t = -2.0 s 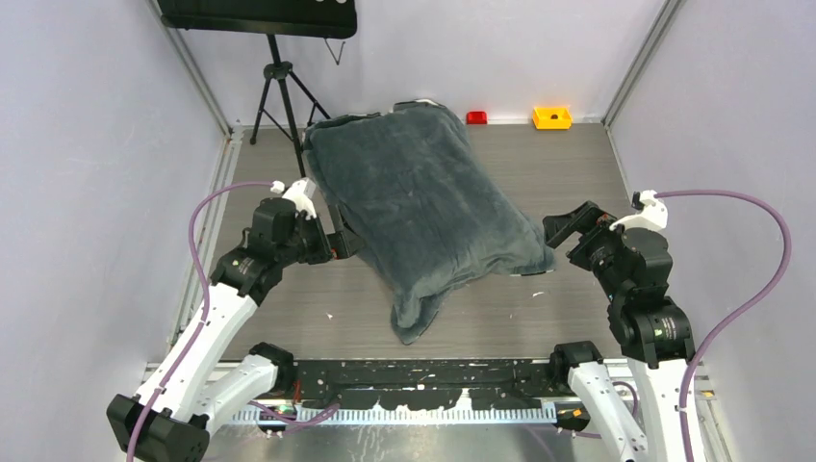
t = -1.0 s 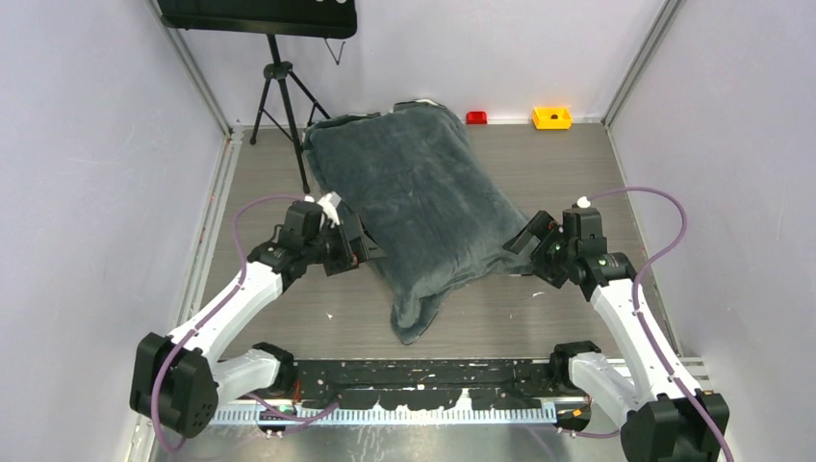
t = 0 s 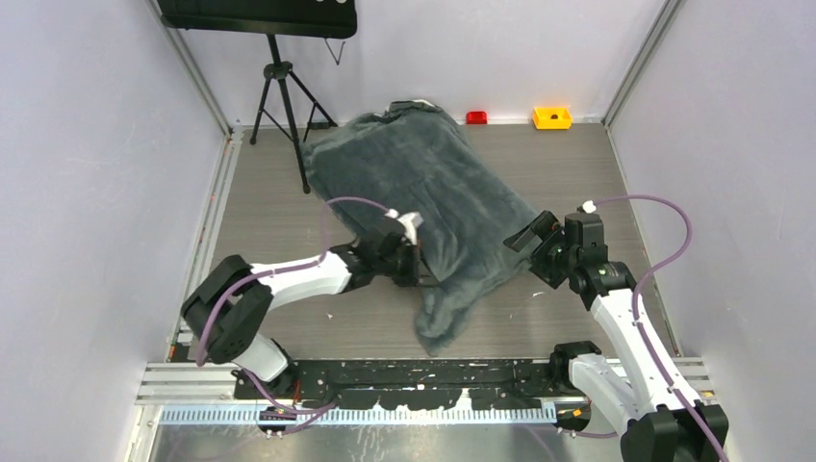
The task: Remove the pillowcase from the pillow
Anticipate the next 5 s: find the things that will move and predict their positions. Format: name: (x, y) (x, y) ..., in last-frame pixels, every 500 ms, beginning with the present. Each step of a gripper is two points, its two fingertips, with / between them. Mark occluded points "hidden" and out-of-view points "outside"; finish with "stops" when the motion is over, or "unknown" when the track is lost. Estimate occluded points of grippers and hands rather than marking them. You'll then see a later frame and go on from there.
grey plush pillowcase: (427, 208) (441, 219) (441, 219) (441, 219) (441, 219) (437, 218) (434, 217) (429, 210) (442, 196) (453, 190) (465, 197)
robot's left gripper: (436, 284)/(437, 284) (434, 278)/(457, 285) (344, 247)/(369, 236) (336, 252)/(360, 239) (330, 253)/(356, 240) (326, 254)/(352, 240) (325, 254)/(351, 239) (325, 254)/(351, 239) (327, 249)/(351, 233) (338, 235)/(357, 211) (352, 198)/(359, 170)
robot's right gripper: (506, 242)/(530, 267) (514, 237)/(541, 260) (483, 239)/(514, 254) (445, 267)/(482, 265) (528, 250)/(558, 265) (477, 257)/(512, 260) (460, 301)/(485, 292) (440, 251)/(440, 251) (497, 193)/(497, 193) (501, 203)/(502, 204) (505, 218)/(505, 218)

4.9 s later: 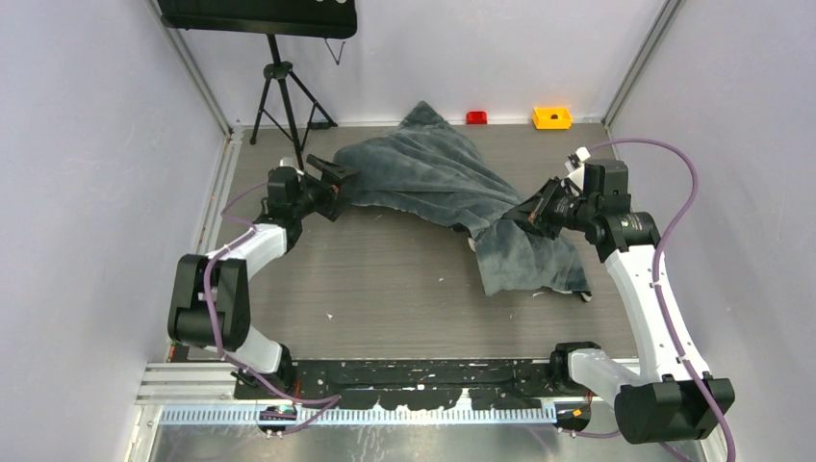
grey plush pillowcase: (464, 197) (470, 202) (479, 217) (492, 237) stops
robot's left gripper: (351, 197)/(358, 170) (376, 167)/(376, 166) (388, 213)/(389, 213) (422, 281)/(446, 286) (350, 253)/(381, 247) (328, 265)/(354, 251) (334, 270)/(357, 256) (356, 277)/(370, 267) (376, 272)/(393, 260) (373, 271)/(389, 255) (385, 261)/(385, 261)
robot's right gripper: (505, 217)/(505, 217) (511, 226)/(511, 226) (542, 219)/(542, 219) (555, 166)/(587, 184) (479, 197)/(516, 201) (397, 264)/(429, 253) (399, 276)/(419, 269) (416, 272)/(418, 272) (424, 264)/(426, 263) (413, 269)/(423, 267) (419, 268)/(420, 267)

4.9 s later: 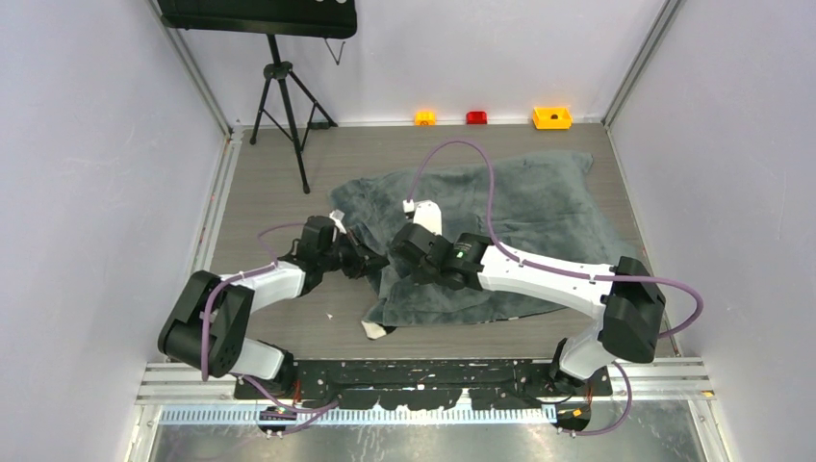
robot's left gripper: (386, 262)/(387, 261) (355, 264)/(355, 264) (335, 268)/(338, 265) (373, 259)/(392, 256) (382, 277)/(383, 277) (376, 282)/(376, 282) (371, 270)/(386, 265) (387, 274)/(410, 263) (404, 275)/(410, 270) (410, 253)/(410, 253) (406, 247)/(407, 247)
robot's right gripper: (418, 269)/(419, 268) (454, 253)/(455, 253) (451, 265)/(452, 265) (446, 271)/(446, 271) (447, 275)/(448, 275) (449, 277)/(450, 277) (447, 281)/(448, 281) (445, 282)/(446, 282) (437, 286)/(440, 286) (406, 306)/(434, 298) (421, 283)/(425, 282)

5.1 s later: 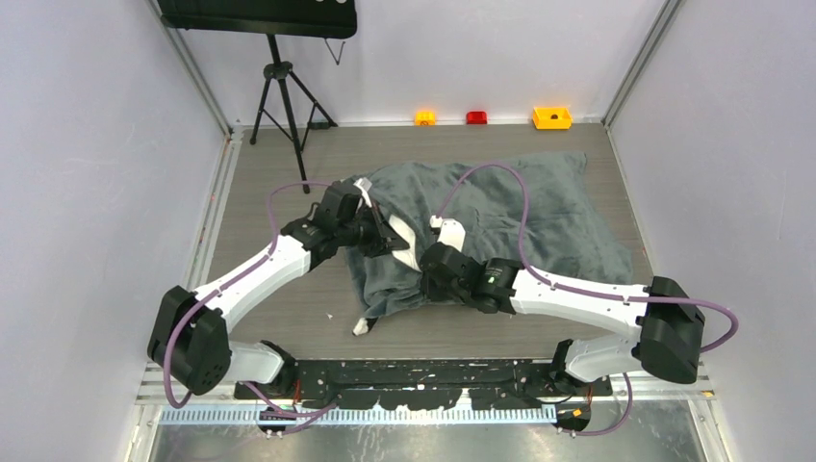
grey plush pillowcase: (491, 232) (493, 227) (489, 226) (486, 231) (484, 234) (481, 236) (479, 237) (479, 238) (479, 236) (484, 216) (462, 222)
white and yellow pillow: (460, 234) (465, 223) (463, 223) (459, 226) (458, 229) (455, 232) (454, 235) (454, 235) (455, 233) (452, 219) (439, 223)
robot's left gripper: (406, 245)/(406, 245) (403, 221)/(404, 221) (399, 227)/(399, 226) (405, 231)/(406, 231) (403, 236)/(404, 235) (396, 250)/(397, 250) (398, 242)/(399, 242) (399, 240)/(400, 240) (398, 223)/(399, 222) (389, 211)/(390, 211) (372, 217)/(372, 216)
robot's right gripper: (423, 285)/(425, 284) (449, 282)/(450, 282) (437, 264)/(468, 258) (393, 259)/(416, 247) (394, 266)/(396, 265) (382, 282)/(383, 281) (382, 293)/(393, 284) (379, 293)/(383, 290) (422, 307)/(422, 307) (479, 264)/(479, 264) (460, 276)/(487, 274)

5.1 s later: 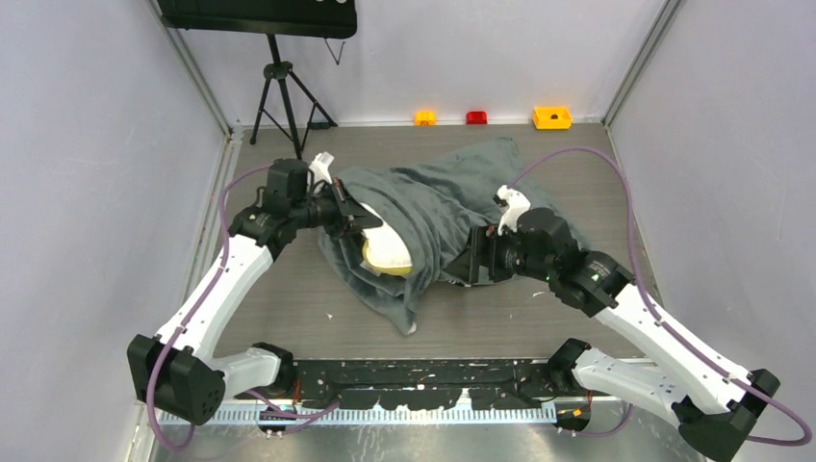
grey plush pillowcase: (455, 225) (460, 229) (464, 230) (464, 230) (470, 232) (477, 232) (483, 230) (487, 241) (488, 270) stops
white and yellow pillow: (435, 225) (443, 233) (441, 234) (441, 235) (444, 237) (447, 239) (450, 239) (447, 248) (437, 267) stops
robot's left gripper: (381, 223)/(381, 222) (401, 234)/(402, 234) (401, 233)/(402, 232) (381, 237)/(400, 228) (350, 248)/(375, 230) (330, 252)/(350, 236) (340, 256)/(344, 253) (358, 246)/(361, 243) (367, 207)/(383, 195) (315, 239)/(332, 218) (347, 273)/(362, 246)
robot's right gripper: (449, 267)/(477, 261) (390, 277)/(418, 251) (396, 258)/(420, 241) (414, 251)/(415, 251) (426, 251)/(427, 251) (452, 245)/(453, 245) (473, 245)/(474, 245) (468, 252)/(468, 251) (419, 293)/(420, 293) (401, 284)/(402, 284) (391, 289)/(392, 289)

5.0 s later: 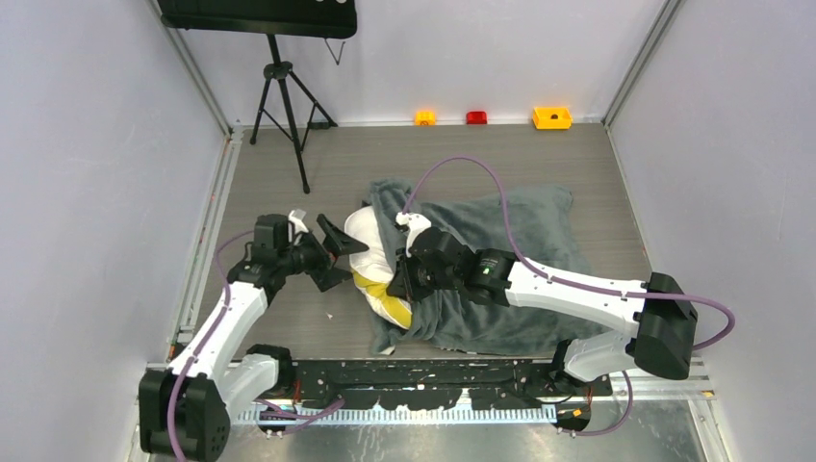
grey plush pillowcase: (488, 274) (491, 272) (492, 272) (492, 272) (492, 270) (484, 258) (459, 247) (438, 245) (435, 245) (433, 242) (433, 235)
white and yellow pillow: (437, 267) (440, 264) (437, 267) (436, 270) (426, 263) (401, 241) (382, 232) stops
robot's left gripper: (352, 274)/(366, 247) (375, 262)/(378, 257) (373, 265)/(373, 264) (357, 286)/(378, 265) (381, 275)/(385, 271) (320, 228)/(320, 226) (314, 227)/(315, 224) (312, 214)/(312, 212) (314, 222)/(315, 220) (316, 226)/(316, 224) (317, 228)/(318, 225)
robot's right gripper: (391, 289)/(392, 289) (383, 290)/(406, 280) (414, 240)/(446, 238) (412, 260)/(430, 259) (426, 261)/(427, 261) (496, 228)/(497, 228) (463, 236)/(493, 243) (425, 307)/(458, 298) (440, 303)/(476, 301) (439, 309)/(473, 308) (481, 286)/(482, 286)

